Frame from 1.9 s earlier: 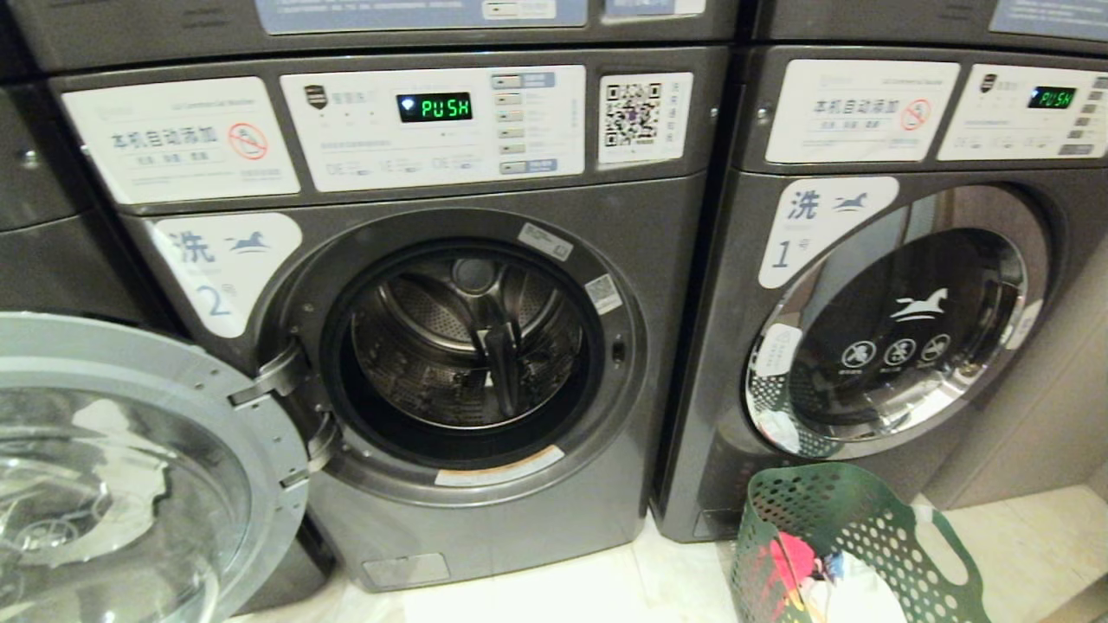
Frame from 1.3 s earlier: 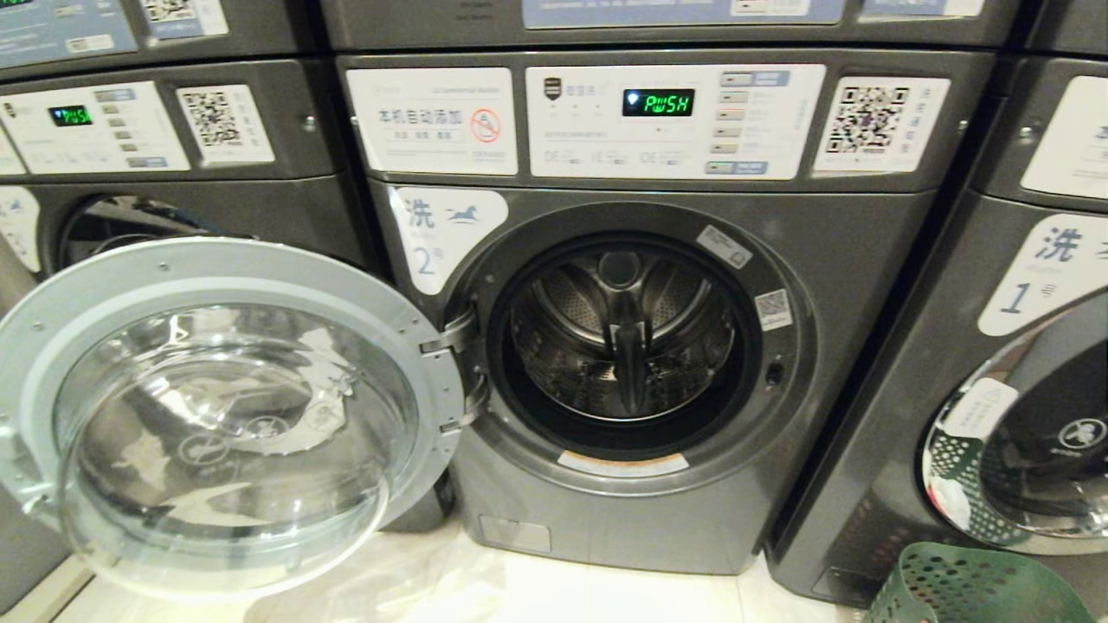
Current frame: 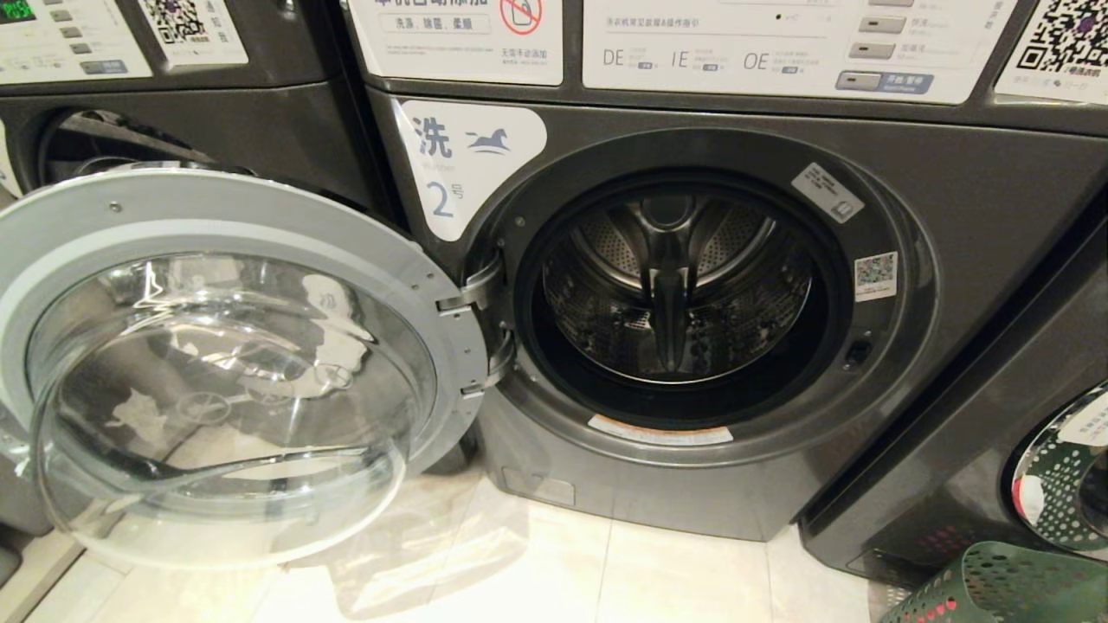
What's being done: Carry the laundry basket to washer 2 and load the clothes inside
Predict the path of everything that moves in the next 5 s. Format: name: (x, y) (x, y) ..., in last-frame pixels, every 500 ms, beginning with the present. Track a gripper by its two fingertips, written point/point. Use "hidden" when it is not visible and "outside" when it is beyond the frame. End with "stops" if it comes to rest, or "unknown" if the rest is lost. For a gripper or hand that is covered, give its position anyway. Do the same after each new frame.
bright pink garment: (935, 613) (943, 604) (952, 593) (957, 585) stops

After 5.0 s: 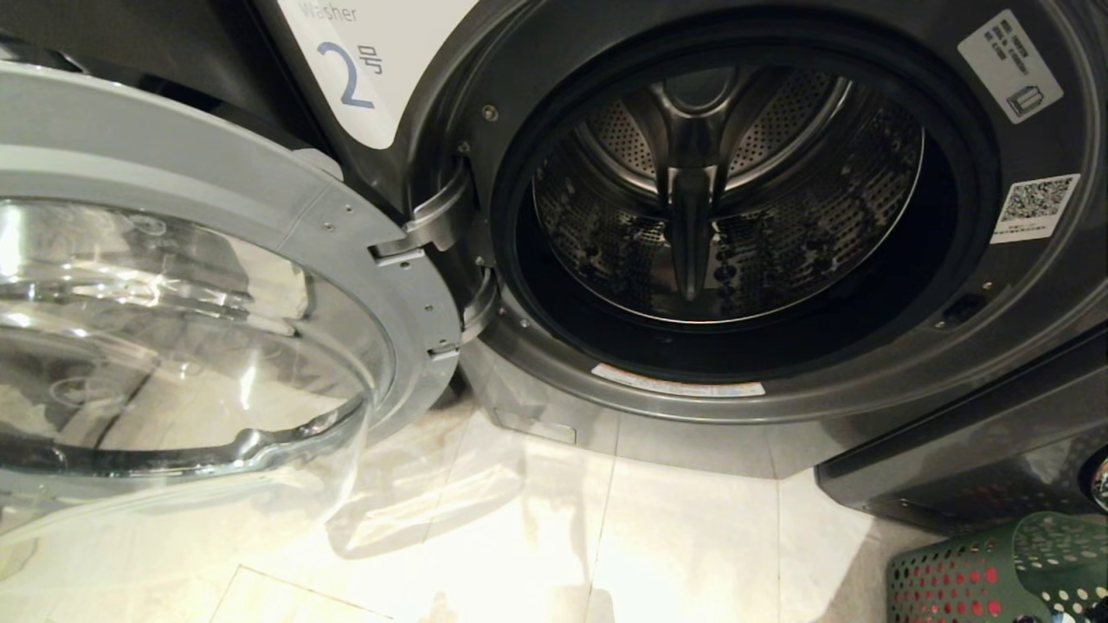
green perforated laundry basket: (1008, 578) (1008, 578) (1005, 578) (984, 574) (947, 569) (935, 568) stops
bright pink garment: (957, 585) (957, 585) (956, 585) (941, 583) (903, 578) stops

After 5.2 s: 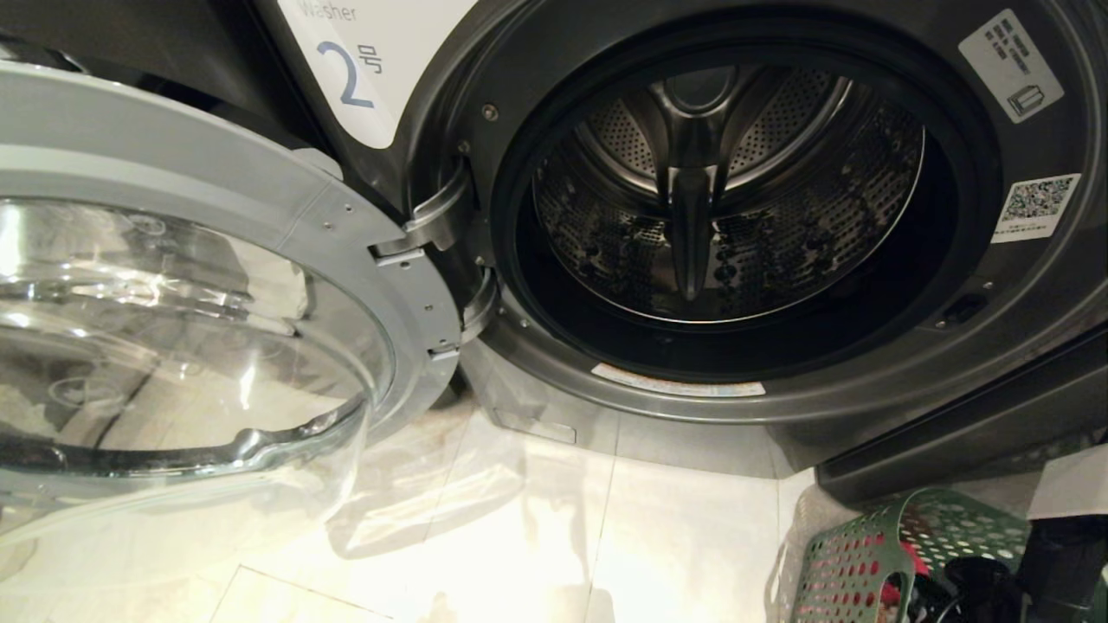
green perforated laundry basket: (931, 568) (930, 568) (929, 568) (927, 567) (920, 564) (912, 560) stops
yellow garment: hidden hidden hidden (912, 581) (847, 530) (783, 478) (702, 415) (629, 333) (626, 298) (640, 276) (652, 259)
white garment: hidden hidden hidden (935, 550) (880, 489) (825, 428) (772, 388) (696, 365) (687, 345) (696, 327) (703, 313)
dark blue patterned garment: hidden hidden hidden (918, 493) (868, 414) (818, 336) (795, 292) hidden hidden hidden hidden
bright pink garment: (897, 576) hidden hidden hidden hidden (848, 599) (848, 583) (847, 570) stops
robot's right gripper: outside outside outside (944, 566)/(952, 559) (870, 427)/(878, 417) (816, 410)/(825, 397) (753, 341)/(765, 333) (688, 243)/(701, 241) (693, 201)/(704, 200) (738, 149)/(749, 150) (732, 90)/(744, 89)

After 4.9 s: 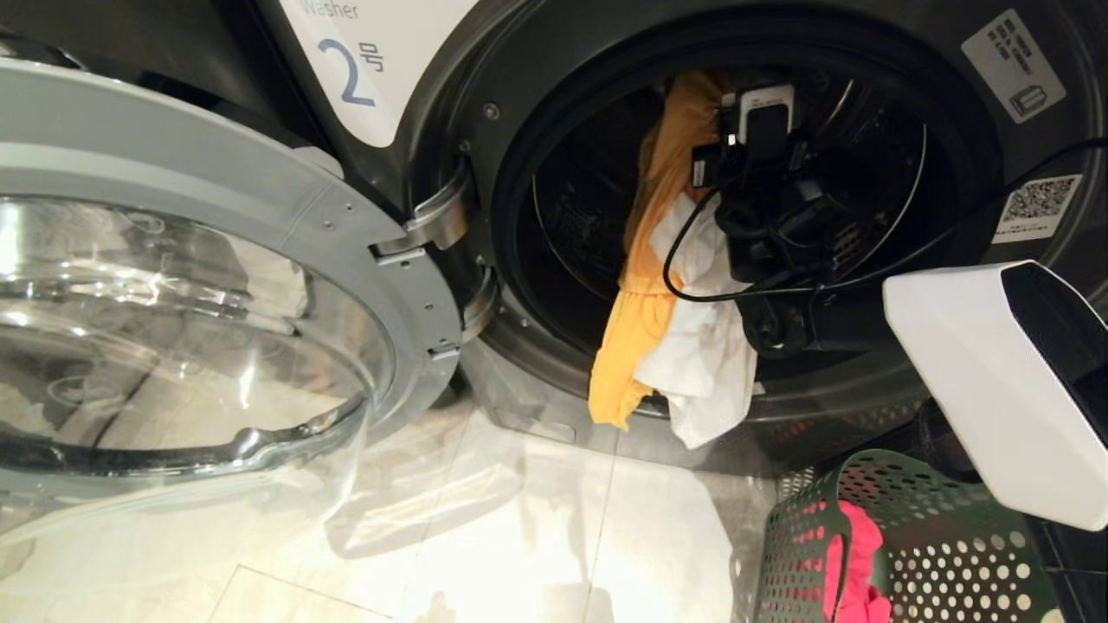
yellow garment: (653, 256) (647, 281) (646, 287) (630, 329) (630, 329) (630, 329) (630, 329) (630, 328) stops
robot's right gripper: (734, 94)/(746, 93) (714, 148)/(725, 146) (719, 168)/(742, 162) (693, 215)/(752, 196) (688, 282)/(760, 261) (680, 345)/(763, 326) (661, 384)/(745, 383) (629, 386)/(706, 395) (618, 362)/(690, 377) (633, 361)/(691, 373) (655, 361)/(684, 367)

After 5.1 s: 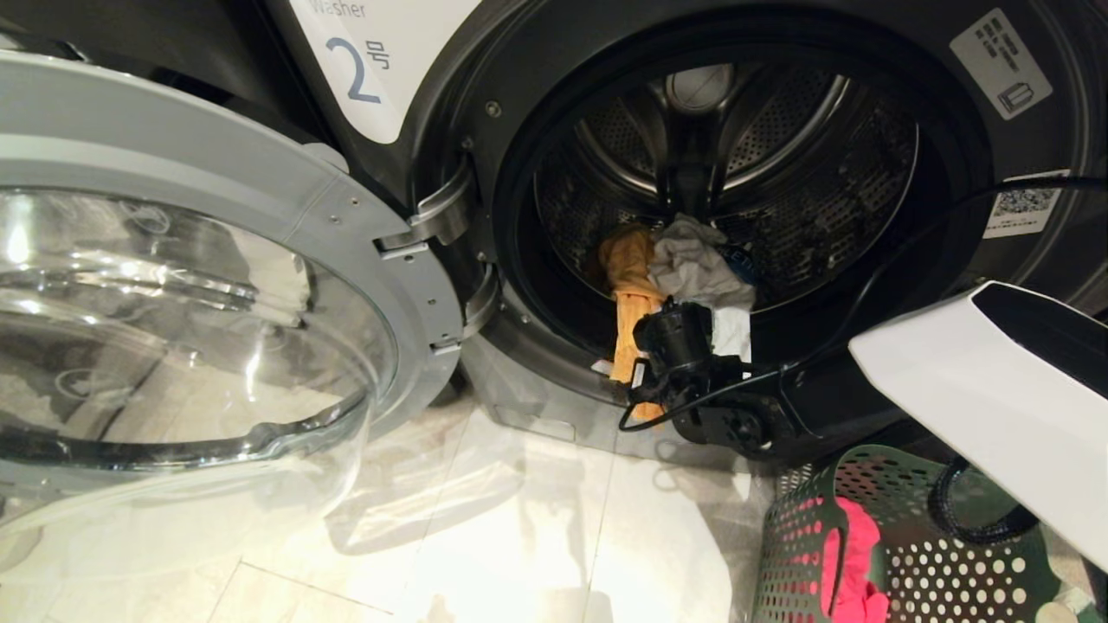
yellow garment: (637, 322) (648, 313) (644, 282) (647, 260) (658, 270) (661, 272) stops
white garment: (703, 311) (703, 292) (704, 265) (708, 253) (712, 260) (718, 264) (724, 268) stops
robot's right gripper: (663, 362)/(680, 366) (688, 354)/(694, 355) (682, 263)/(690, 264) (720, 220)/(727, 219) (740, 236)/(747, 235) (725, 253)/(768, 251) (704, 265)/(772, 267) (712, 347)/(799, 333) (902, 505)/(1029, 496) (1021, 614)/outside outside

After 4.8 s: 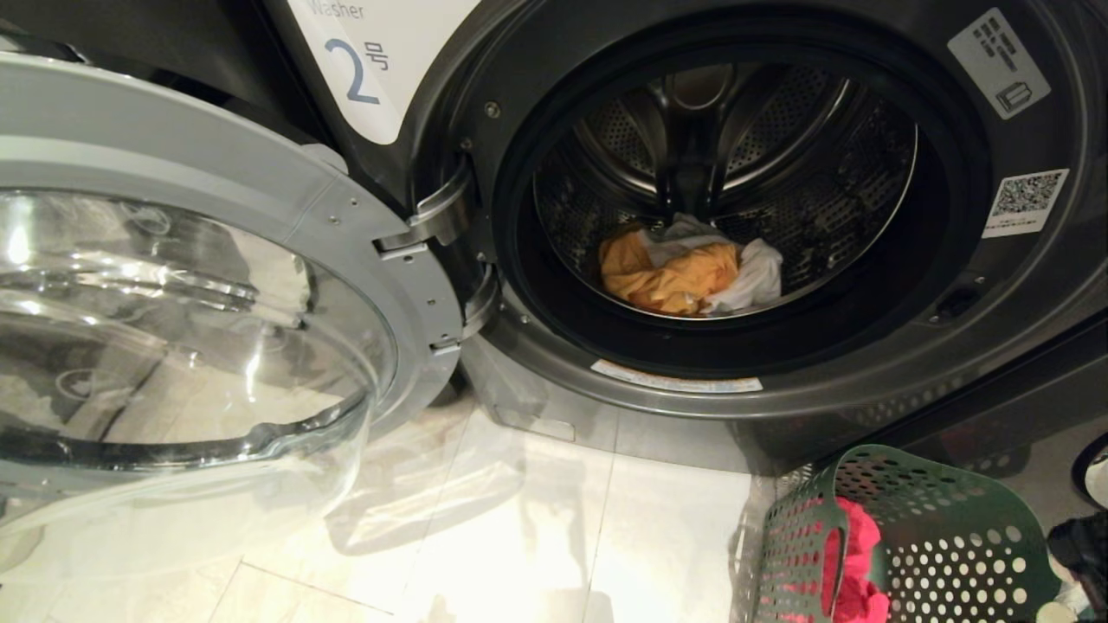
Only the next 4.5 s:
bright pink garment: (847, 568) (847, 568) (847, 568) (847, 568) (847, 568) (847, 569) (847, 573) (847, 577) (869, 558) (902, 528)
robot's right gripper: outside outside outside outside (827, 562)/(900, 577) (802, 532)/(864, 539) (797, 538)/(857, 545) (811, 558)/(841, 562) (850, 578)/(855, 579) (934, 549)/(940, 549)

